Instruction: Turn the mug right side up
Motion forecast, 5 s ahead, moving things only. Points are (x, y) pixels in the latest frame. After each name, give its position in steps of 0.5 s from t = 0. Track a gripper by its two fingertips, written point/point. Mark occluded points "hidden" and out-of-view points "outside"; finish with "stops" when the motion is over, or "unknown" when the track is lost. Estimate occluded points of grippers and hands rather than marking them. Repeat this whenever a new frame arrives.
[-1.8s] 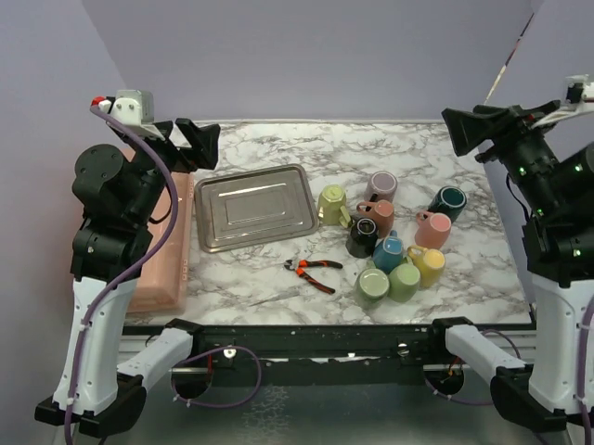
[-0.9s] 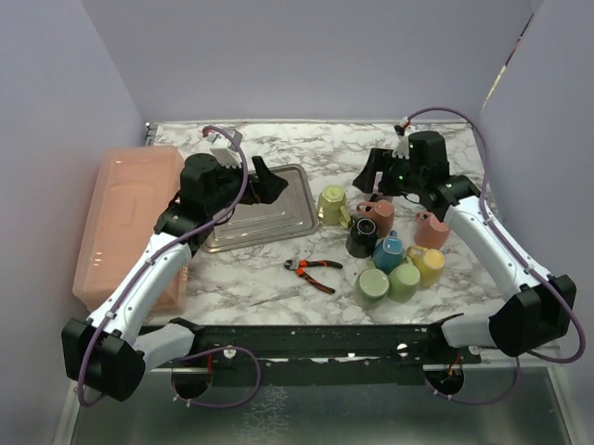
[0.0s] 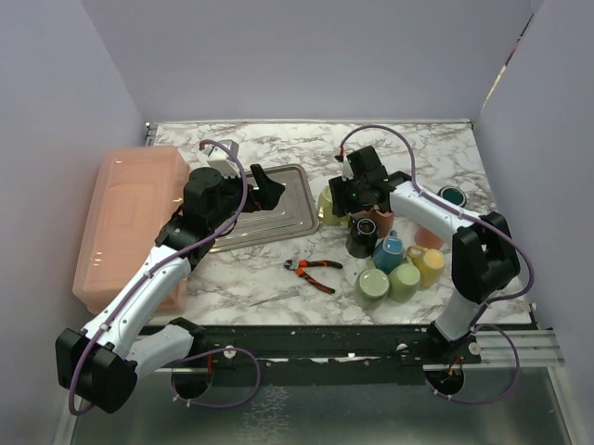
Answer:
yellow-green faceted mug: (333, 205) (331, 202) (330, 200) (330, 184) (329, 167) (329, 151) (329, 138) (329, 143) (329, 147) stops
robot's left gripper: (256, 186)/(284, 186) (258, 189)/(286, 188) (258, 192)/(286, 191) (259, 192)/(286, 191) (259, 192)/(286, 191) (269, 188)/(293, 188) (304, 183)/(313, 187) (319, 177)/(323, 181) (323, 176)/(323, 176) stops
robot's right gripper: (333, 213)/(348, 208) (333, 209)/(338, 208) (332, 209)/(338, 207) (331, 210)/(338, 208) (336, 207)/(339, 206) (331, 162)/(334, 161) (327, 160)/(328, 159) (323, 169)/(323, 168) (323, 173)/(323, 173) (323, 174)/(323, 174) (323, 178)/(324, 173)

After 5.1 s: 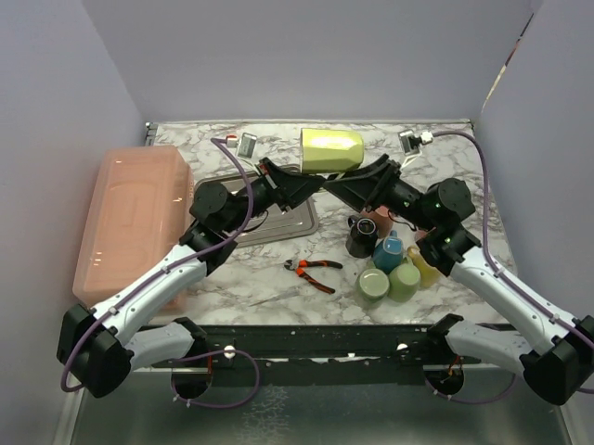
yellow-green faceted mug: (331, 152) (291, 137) hidden (228, 197) (228, 197) (228, 197) (228, 197) (228, 197) (228, 197) (228, 197) hidden
metal tray: (256, 208) (256, 208) (256, 208) (256, 208) (256, 208) (256, 208) (255, 208) (265, 214) stops
robot's left gripper: (323, 176)/(324, 176) (288, 160)/(290, 160) (240, 195)/(242, 195) (222, 205)/(224, 205) (221, 201)/(223, 201) (222, 201)/(224, 200) (224, 200)/(226, 200) (224, 199)/(226, 198) (227, 204)/(229, 203) (221, 205)/(240, 198) (226, 201)/(228, 200)
robot's right gripper: (326, 182)/(329, 176) (344, 187)/(356, 188) (342, 197)/(359, 200) (337, 200)/(355, 203) (310, 201)/(326, 203) (308, 212)/(319, 212) (312, 214)/(314, 213) (324, 224)/(324, 224) (322, 223)/(333, 224) (320, 201)/(335, 203) (328, 204)/(334, 205)

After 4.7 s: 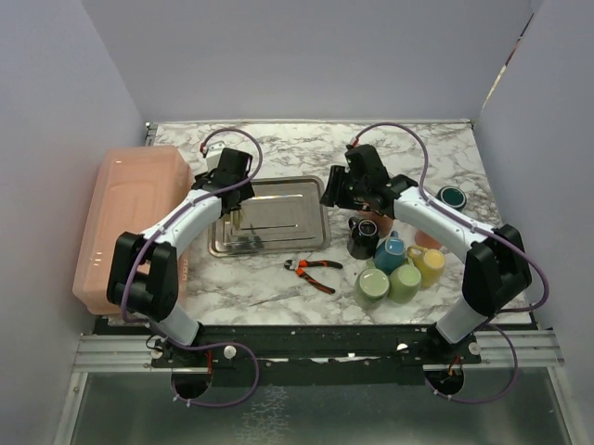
yellow-green faceted mug: (228, 197) hidden hidden hidden hidden hidden hidden (221, 187) stops
robot's left gripper: (218, 201)/(242, 192) (223, 209)/(224, 209) (227, 212)/(227, 212) (234, 201)/(236, 200) (233, 200)/(245, 195) (212, 201)/(227, 194) (198, 207)/(215, 199) (221, 192)/(226, 190) (219, 201)/(223, 199) (210, 198)/(214, 197) (232, 186)/(246, 182)
robot's right gripper: (321, 202)/(336, 204) (328, 207)/(333, 207) (326, 209)/(330, 210) (326, 209)/(330, 209) (326, 209)/(330, 209) (327, 211)/(331, 211) (328, 212)/(332, 212) (329, 211)/(332, 212) (332, 208)/(336, 208) (338, 210)/(342, 210) (366, 199)/(386, 201)

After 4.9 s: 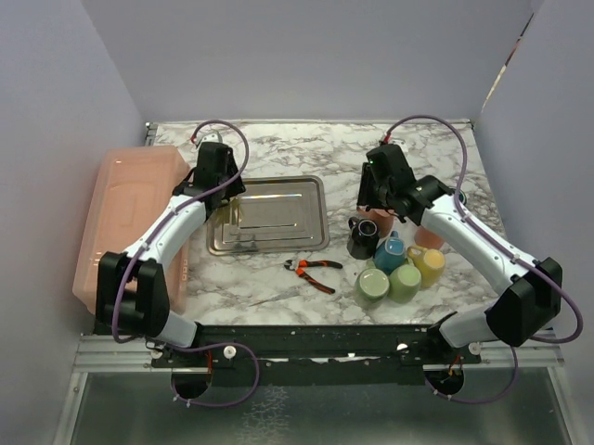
salmon mug with flower pattern: (378, 217) (378, 217) (378, 217) (375, 212) (371, 206) (370, 203) (372, 204) (380, 205) (391, 207) (404, 207) (411, 204)
robot's left gripper: (228, 188)/(241, 184) (237, 200)/(261, 193) (236, 203)/(263, 195) (241, 205)/(267, 197) (258, 211)/(284, 207) (252, 210)/(279, 205) (248, 207)/(275, 202) stops
robot's right gripper: (361, 197)/(378, 199) (378, 212)/(402, 218) (372, 211)/(397, 217) (374, 206)/(389, 208) (364, 196)/(389, 196) (347, 183)/(365, 193) (352, 182)/(365, 198) (365, 194)/(376, 211) (380, 205)/(388, 216) (397, 208)/(400, 211) (403, 206)/(406, 208)

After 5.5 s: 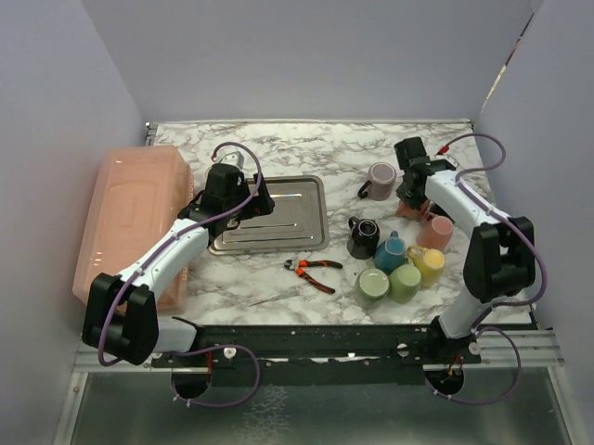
salmon mug with flower pattern: (414, 201) (408, 169) (387, 152) (374, 155) (372, 161) (369, 161) (332, 168) (268, 188) hidden hidden hidden
robot's left gripper: (245, 208)/(273, 203) (257, 203)/(283, 198) (336, 200)/(352, 199) (361, 194)/(369, 193) (368, 189)/(368, 187) (369, 188)/(370, 188) (329, 179)/(331, 179) (261, 214)/(264, 214) (235, 240)/(238, 239) (227, 230)/(230, 230) (228, 225)/(234, 224)
robot's right gripper: (409, 202)/(411, 203) (412, 177)/(413, 178) (384, 164)/(385, 164) (376, 174)/(376, 175) (374, 183)/(374, 183) (372, 185)/(372, 185) (367, 192)/(373, 195) (363, 198)/(373, 204) (360, 200)/(371, 207) stops

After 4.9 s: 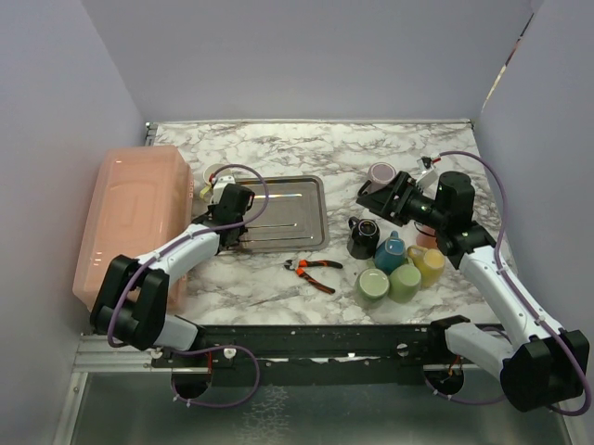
robot's left gripper: (230, 226)/(233, 225) (214, 231)/(231, 227) (202, 230)/(219, 224) (219, 226)/(223, 224) (219, 231)/(222, 230) (212, 228)/(216, 227) (214, 226)/(219, 225) (219, 229)/(221, 228) (204, 231)/(206, 231) (204, 223)/(206, 222) (196, 222)/(211, 213)
robot's right gripper: (359, 200)/(369, 208) (359, 201)/(369, 208) (358, 203)/(369, 211) (357, 204)/(368, 212) (357, 205)/(367, 214) (357, 206)/(367, 215) (357, 207)/(367, 215) (358, 209)/(369, 218) (358, 210)/(369, 218) (358, 209)/(369, 218) (376, 187)/(394, 195)

